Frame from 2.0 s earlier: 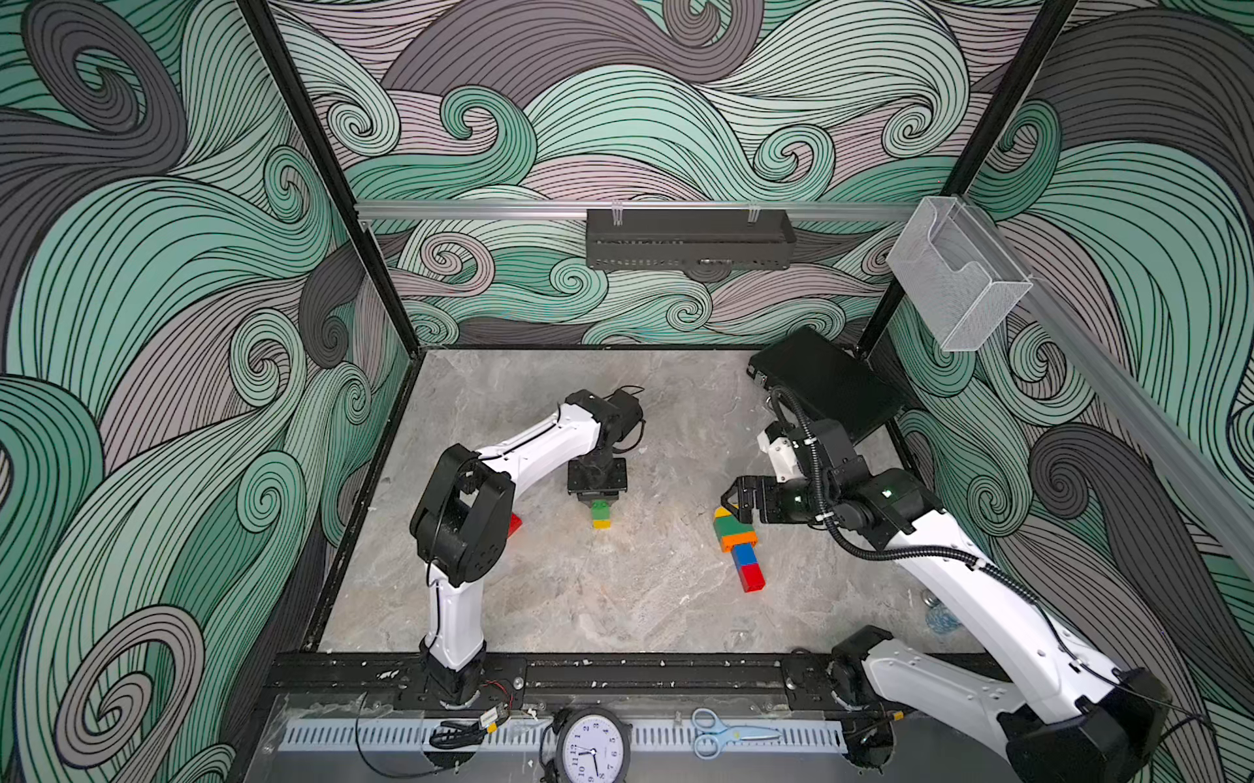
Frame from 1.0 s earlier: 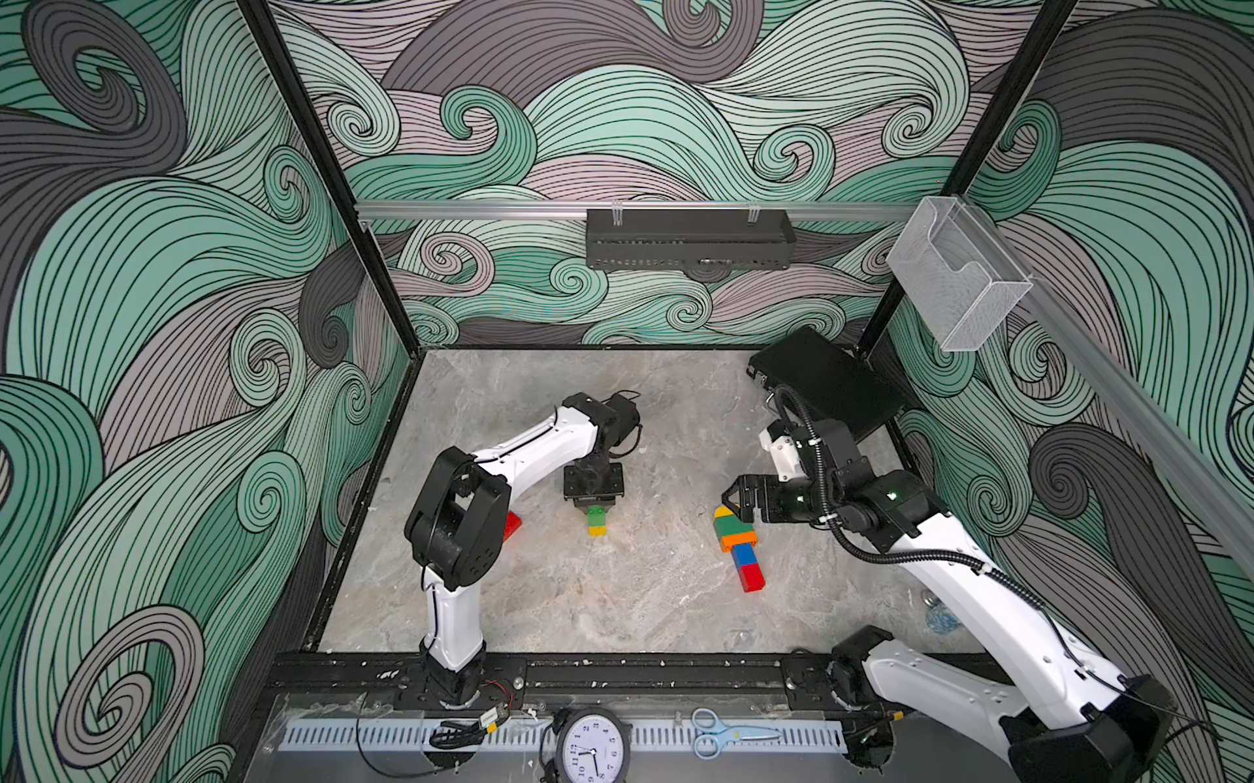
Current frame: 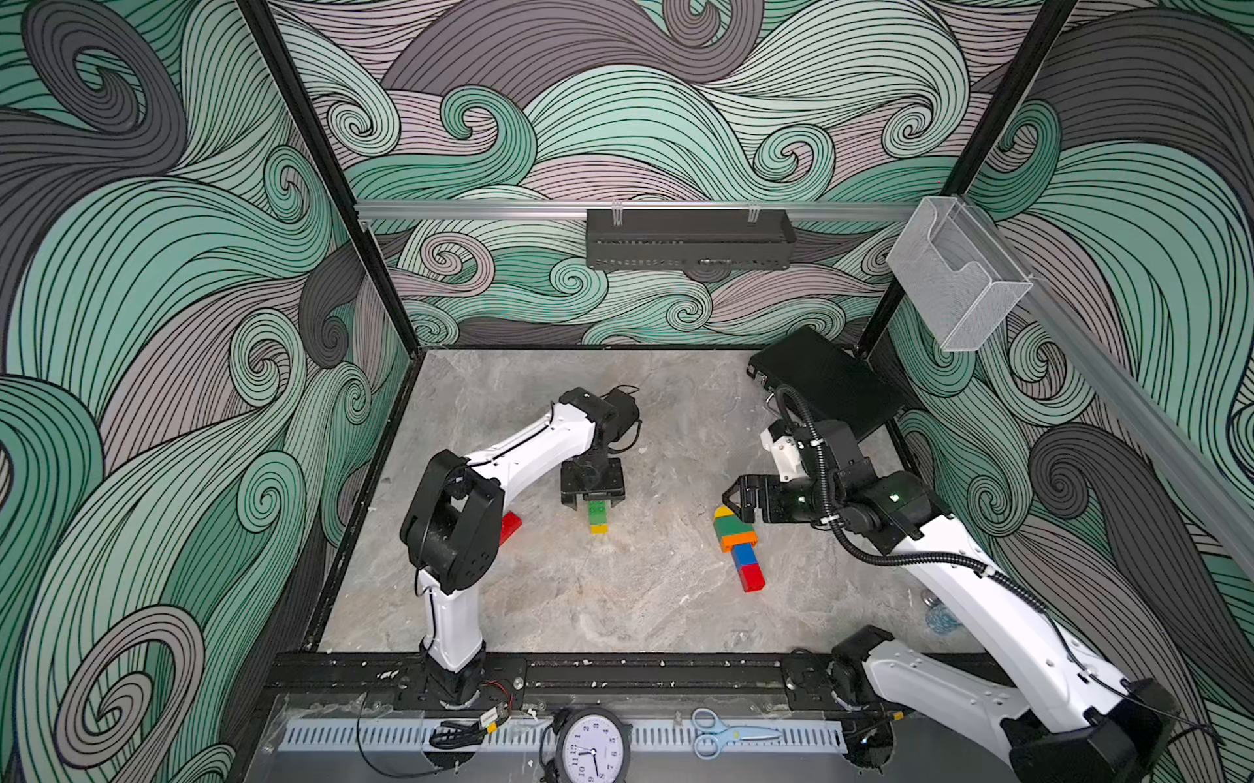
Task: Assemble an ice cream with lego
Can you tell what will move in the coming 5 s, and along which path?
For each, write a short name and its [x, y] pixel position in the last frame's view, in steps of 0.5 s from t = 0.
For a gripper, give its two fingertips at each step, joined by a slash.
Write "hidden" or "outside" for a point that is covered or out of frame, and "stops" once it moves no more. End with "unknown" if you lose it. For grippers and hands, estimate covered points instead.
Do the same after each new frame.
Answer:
long red lego brick: [504, 529] [504, 529] [504, 529] [504, 529] [506, 529] [511, 526] [513, 523] [513, 523] [512, 523] hidden [584, 507]
robot's left gripper: [578, 508]/[612, 505] [527, 508]/[579, 494] [498, 541]/[546, 519] [493, 543]/[537, 516] [492, 539]/[534, 511] [498, 534]/[536, 507] [500, 532]/[531, 512] [500, 530]/[530, 512] [501, 529]/[527, 513] [525, 510]/[554, 497] [564, 507]/[595, 498]

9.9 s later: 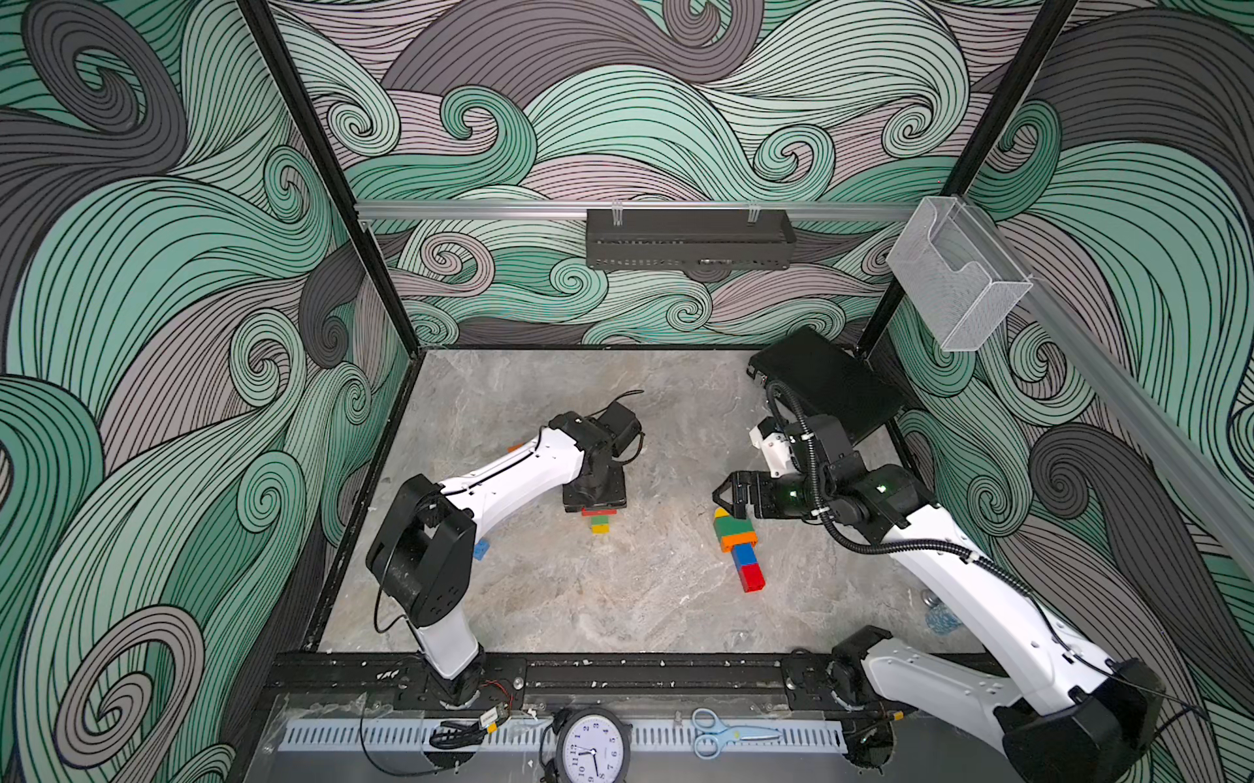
robot's left gripper: [585, 509]/[616, 506] [584, 508]/[617, 505] [580, 510]/[617, 506] [574, 507]/[620, 504] [540, 508]/[594, 499] [480, 569]/[530, 543] [473, 567]/[517, 534] [491, 538]/[532, 510] [476, 529]/[521, 503] [445, 550]/[488, 518] [462, 536]/[502, 510]

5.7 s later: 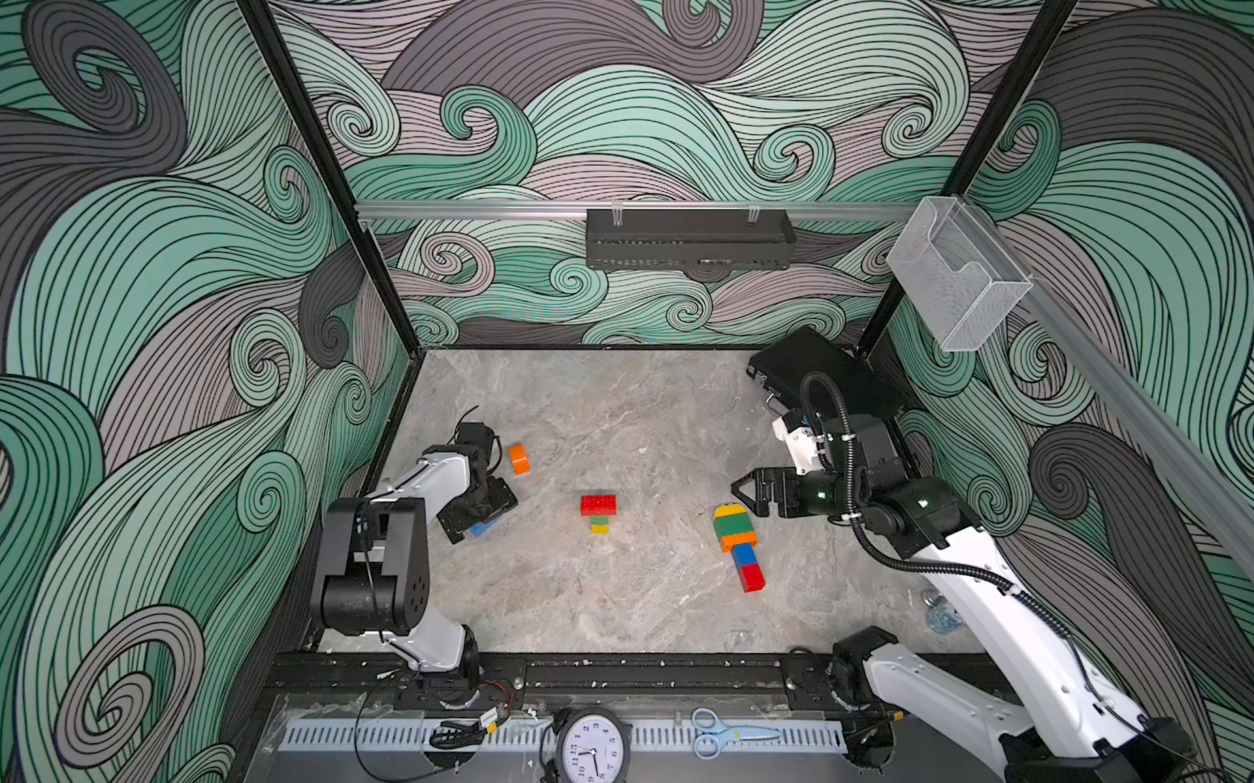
light blue lego brick: [480, 523] [480, 522] [480, 521] [480, 522] [480, 523] [480, 522] [480, 521] hidden hidden [596, 497] [596, 498]
robot's left gripper: [464, 536]/[503, 511] [467, 538]/[500, 513] [470, 532]/[496, 512] [471, 532]/[496, 513] [469, 534]/[498, 513] [470, 532]/[496, 514] [469, 529]/[495, 511] [501, 505]/[530, 489] [553, 484]/[583, 475] [581, 494]/[613, 489] [584, 498]/[616, 495]

